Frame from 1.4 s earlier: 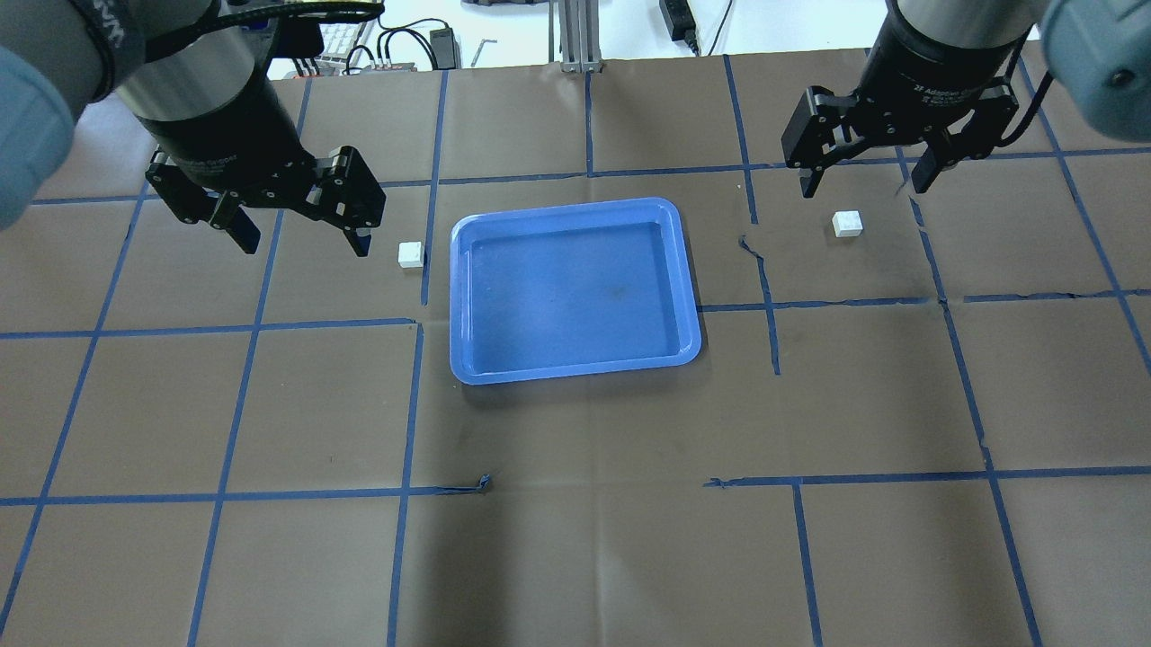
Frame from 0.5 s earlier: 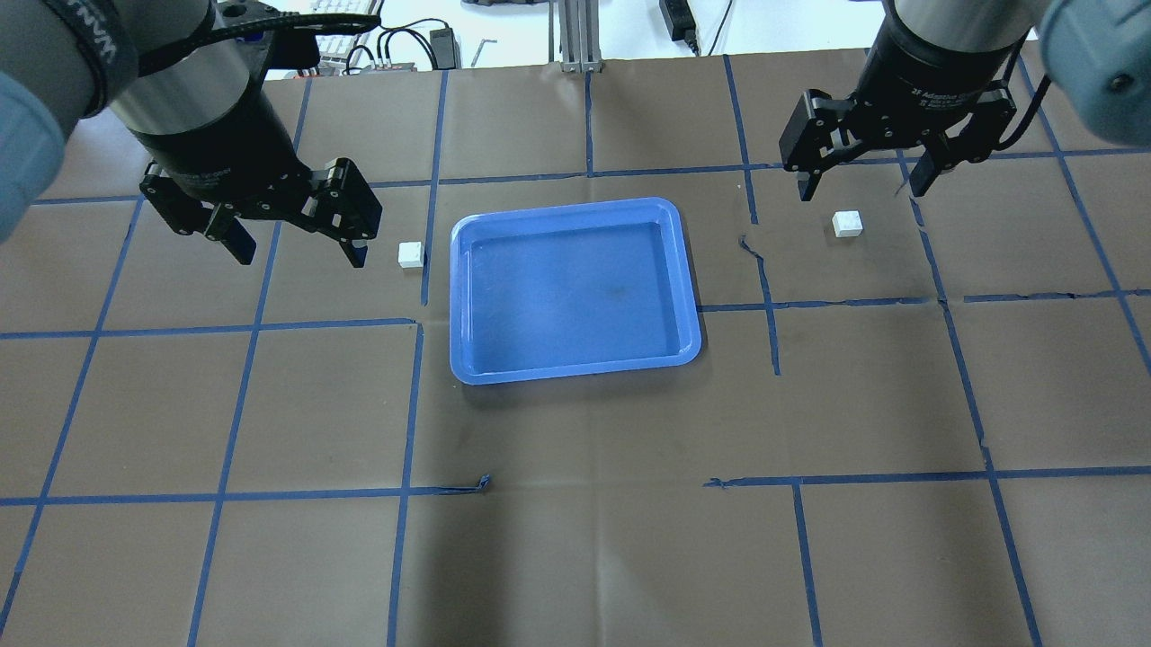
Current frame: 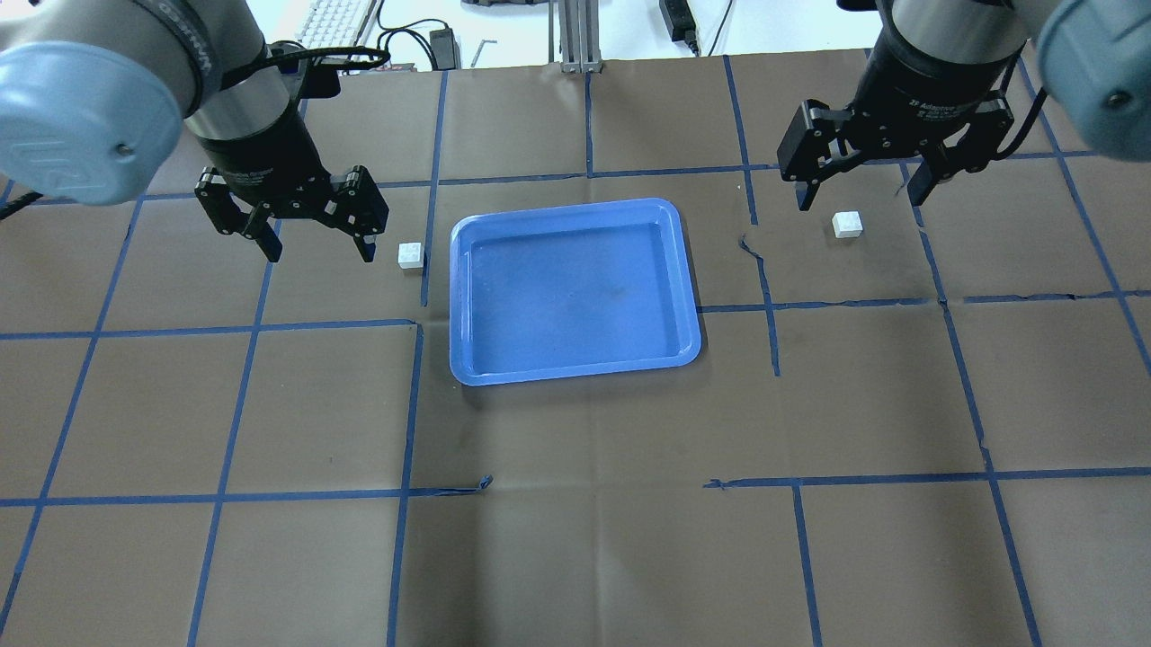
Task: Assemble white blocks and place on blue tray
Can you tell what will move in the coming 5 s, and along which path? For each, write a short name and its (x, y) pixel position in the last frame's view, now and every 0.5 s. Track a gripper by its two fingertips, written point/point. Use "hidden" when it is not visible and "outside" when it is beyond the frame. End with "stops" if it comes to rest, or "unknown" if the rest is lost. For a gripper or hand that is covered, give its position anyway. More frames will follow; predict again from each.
small white block: (410, 255) (410, 255) (410, 255) (410, 255) (411, 246) (454, 247) (510, 271) hidden hidden hidden hidden
robot's left gripper: (283, 254)/(368, 253) (351, 232)/(414, 231) (375, 251)/(432, 250) (386, 255)/(427, 255) (394, 246)/(416, 247) (457, 241)/(478, 248) (526, 270)/(538, 288) (536, 284)/(541, 305) (551, 290)/(554, 311) (556, 281)/(560, 312) (544, 254)/(553, 309)
robot's right gripper: (805, 202)/(907, 198) (811, 211)/(906, 191) (852, 202)/(912, 147) (906, 170)/(911, 102) (926, 115)/(912, 54) (918, 158)/(899, 104) (888, 221)/(869, 169) (871, 241)/(854, 190) (863, 247)/(847, 199) (853, 239)/(845, 215) (856, 226)/(850, 207)

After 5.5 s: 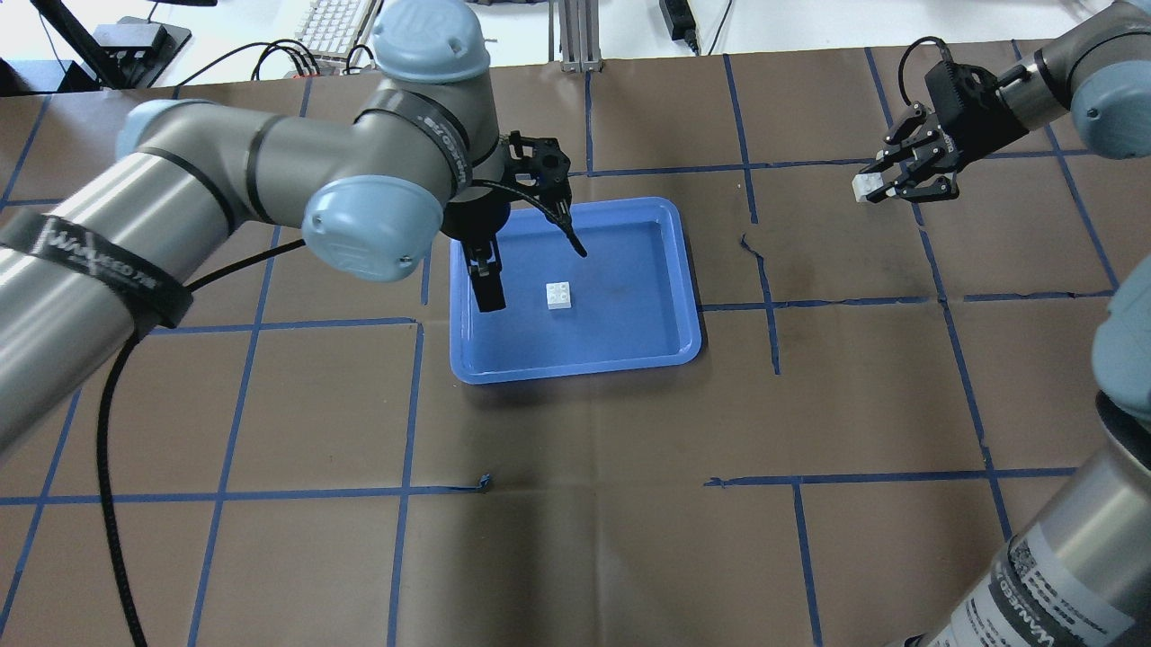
small white block: (867, 187) (784, 210) (702, 233) (630, 257) (597, 276) (592, 283) (581, 292) stops
robot's left gripper: (480, 245)/(493, 306) (388, 241)/(410, 310) (346, 241)/(410, 290) (313, 262)/(410, 272) (299, 246)/(397, 244) (279, 238)/(377, 231) (260, 236)/(358, 227) (260, 236)/(357, 227) (262, 237)/(359, 227) (278, 236)/(372, 226) (268, 235)/(363, 229)
robot's right gripper: (868, 200)/(863, 180) (811, 220)/(807, 198) (712, 249)/(710, 227) (620, 268)/(623, 246) (594, 288)/(597, 267) (591, 294)/(594, 274) (576, 302)/(578, 282) stops

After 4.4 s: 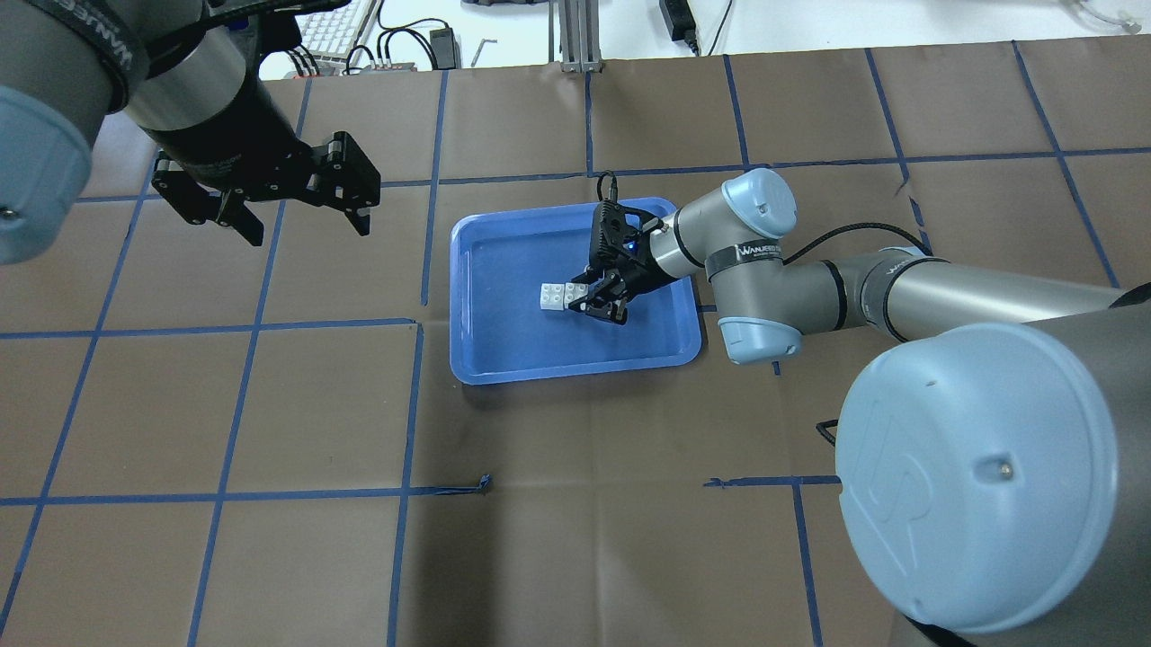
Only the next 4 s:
robot's right gripper: (574, 307)/(577, 286) (573, 310)/(577, 278) (579, 302)/(588, 251) (618, 271)/(642, 221) (688, 250)/(729, 211) (753, 216)/(821, 199) (771, 194)/(860, 190) (772, 195)/(865, 190) (778, 192)/(872, 187)

